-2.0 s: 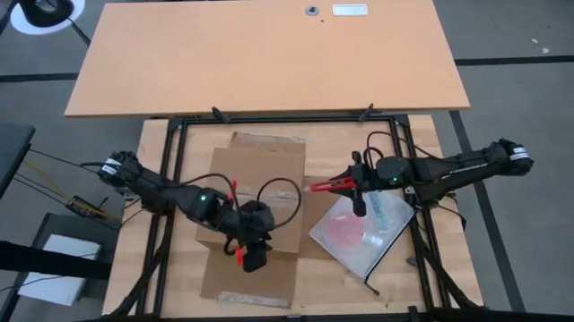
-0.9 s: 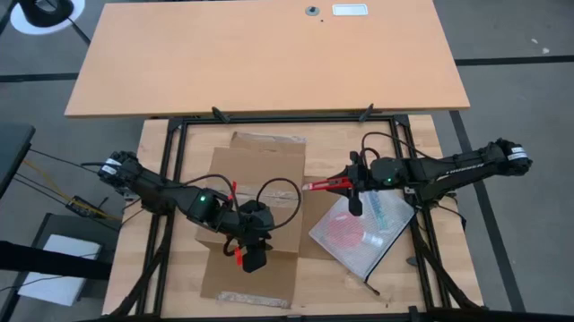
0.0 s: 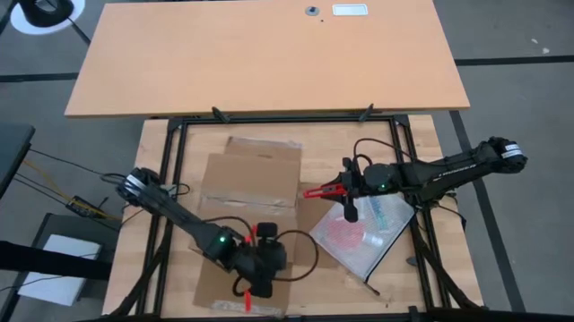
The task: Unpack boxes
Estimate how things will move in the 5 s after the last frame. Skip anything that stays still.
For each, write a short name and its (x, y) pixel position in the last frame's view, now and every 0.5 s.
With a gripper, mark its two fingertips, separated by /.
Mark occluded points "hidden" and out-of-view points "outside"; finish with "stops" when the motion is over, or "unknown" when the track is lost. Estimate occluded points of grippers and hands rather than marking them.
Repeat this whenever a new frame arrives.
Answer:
red box cutter: (322, 191) (322, 191) (323, 191) (324, 191) (326, 189) (328, 187) (331, 184) (335, 181) (336, 181) (331, 181) (330, 181)
robot's left gripper: (285, 253)/(284, 265) (292, 238)/(292, 249) (293, 235)/(293, 246) (293, 235)/(293, 246) (294, 235)/(294, 246) (297, 236)/(297, 247) (298, 231)/(299, 242) stops
robot's right gripper: (321, 197)/(321, 189) (322, 201)/(322, 192) (322, 204)/(322, 196) (322, 206)/(321, 197) (323, 207)/(322, 198) (326, 196)/(325, 188) (326, 201)/(326, 193) (322, 192)/(321, 184) (333, 189)/(332, 182) (327, 184)/(327, 177) (326, 186)/(326, 178)

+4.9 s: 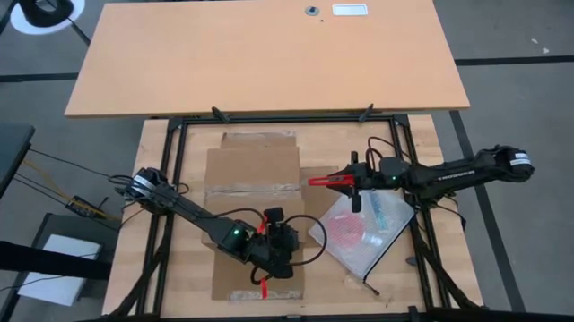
cardboard box: (257, 213) (256, 212) (256, 213) (259, 210) (262, 199) stops
red box cutter: (330, 181) (329, 181) (328, 185) (331, 194) (336, 203) (340, 182) (336, 161) (322, 165) (313, 164) (312, 152) (311, 141)
robot's left gripper: (298, 230)/(300, 241) (299, 228)/(301, 238) (301, 225)/(303, 235) (307, 226)/(310, 236) (301, 215)/(306, 225) (301, 215)/(307, 226) (277, 162)/(283, 170) (293, 164)/(296, 172) (307, 176)/(307, 179) (306, 160)/(306, 163) (302, 146)/(302, 149)
robot's right gripper: (326, 185)/(326, 178) (324, 188)/(324, 181) (324, 194)/(323, 186) (327, 203)/(324, 195) (332, 214)/(329, 206) (341, 188)/(339, 179) (329, 167)/(328, 157) (307, 176)/(305, 164) (306, 175)/(305, 163) (310, 162)/(310, 147) (312, 150)/(312, 135)

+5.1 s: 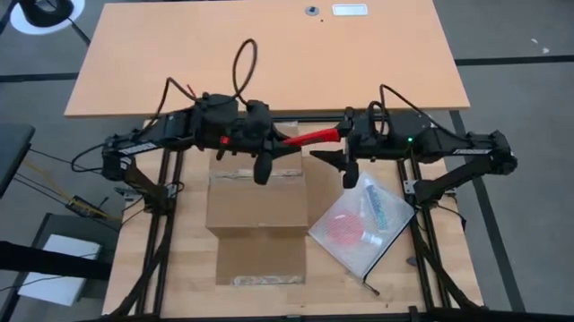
red box cutter: (310, 139) (311, 140) (311, 140) (312, 141) (313, 151) (313, 156) (312, 158) (313, 155) (313, 149) (311, 152) (308, 154)
robot's left gripper: (301, 145)/(301, 148) (301, 141)/(301, 143) (302, 143)/(302, 146) (304, 146)/(304, 150) (304, 155)/(304, 159) (305, 164)/(305, 168) (305, 165)/(305, 168) (306, 161)/(306, 165) (304, 155)/(305, 158) (305, 158)/(306, 161) (308, 155)/(309, 161)
robot's right gripper: (311, 151)/(312, 136) (314, 139)/(315, 125) (312, 145)/(311, 132) (310, 146)/(310, 135) (311, 155)/(310, 143) (311, 159)/(309, 147) (314, 157)/(312, 145) (312, 162)/(310, 151) (311, 158)/(309, 147) stops

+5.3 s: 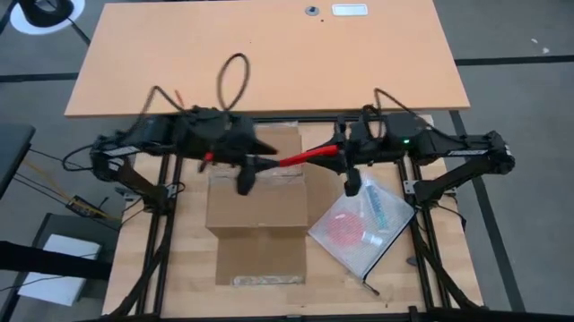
red box cutter: (307, 156) (261, 165) (240, 164) (239, 163) (239, 165) (239, 167) (239, 167) (244, 170) (266, 170) (299, 167) (302, 166)
robot's left gripper: (280, 151)/(283, 162) (213, 150)/(215, 161) (216, 172)/(218, 182) (218, 176)/(220, 185) (218, 174)/(220, 181) (222, 175)/(223, 182) stops
robot's right gripper: (307, 158)/(307, 154) (260, 166)/(261, 162) (239, 166)/(239, 163) (239, 165)/(239, 161) (237, 168)/(237, 164) (237, 170)/(237, 166) (241, 170)/(241, 166) (248, 173)/(248, 169) (269, 172)/(269, 168) (305, 168)/(305, 165) (335, 174)/(334, 170)

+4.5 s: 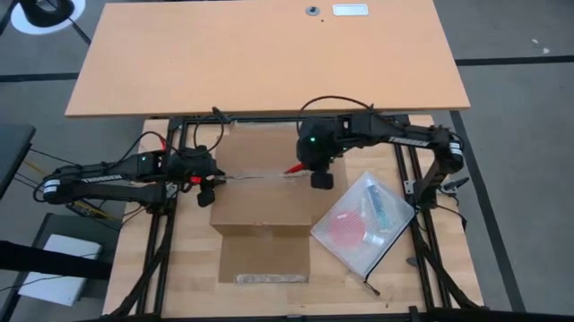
red box cutter: (299, 167) (302, 166) (294, 168) (279, 172) (282, 171) (280, 167) (280, 165) (284, 155) (289, 137) (285, 134) (271, 149)
robot's left gripper: (224, 175)/(226, 182) (224, 175)/(226, 182) (233, 161)/(234, 168) (248, 172)/(249, 179) (256, 157)/(258, 167) (270, 145)/(273, 160) (278, 156)/(279, 171) (279, 162)/(279, 165) (282, 139)/(282, 142) (282, 139)/(282, 142) (256, 150)/(257, 161)
robot's right gripper: (305, 168)/(305, 165) (335, 174)/(334, 170) (290, 164)/(290, 161) (291, 173)/(291, 170) (292, 172)/(292, 169) (288, 170)/(288, 167) (284, 168)/(284, 164) (282, 169)/(282, 162) (281, 146)/(280, 133) (276, 137)/(276, 132) (274, 147)/(274, 143)

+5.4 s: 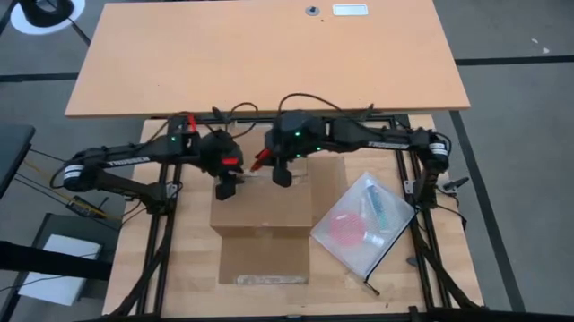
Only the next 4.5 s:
cardboard box: (265, 199) (265, 199) (265, 199) (264, 199) (274, 199) (280, 197) (280, 199) (279, 205) stops
red box cutter: (260, 160) (258, 165) (261, 169) (282, 173) (303, 169) (322, 157) (341, 142) (332, 146) (292, 155) (252, 165)
robot's left gripper: (243, 172)/(244, 182) (243, 176)/(244, 185) (244, 175)/(245, 185) (241, 177)/(242, 186) (241, 177)/(242, 186) (239, 176)/(241, 185) (237, 167)/(239, 177) (235, 156)/(238, 165) (220, 165)/(223, 174) (238, 178)/(238, 187)
robot's right gripper: (257, 161)/(257, 157) (251, 167)/(251, 164) (255, 171)/(255, 168) (278, 174)/(278, 170) (304, 171)/(305, 167) (320, 158)/(320, 154) (332, 143)/(333, 139) (327, 142)/(328, 139) (318, 143)/(319, 139) (249, 164)/(249, 160)

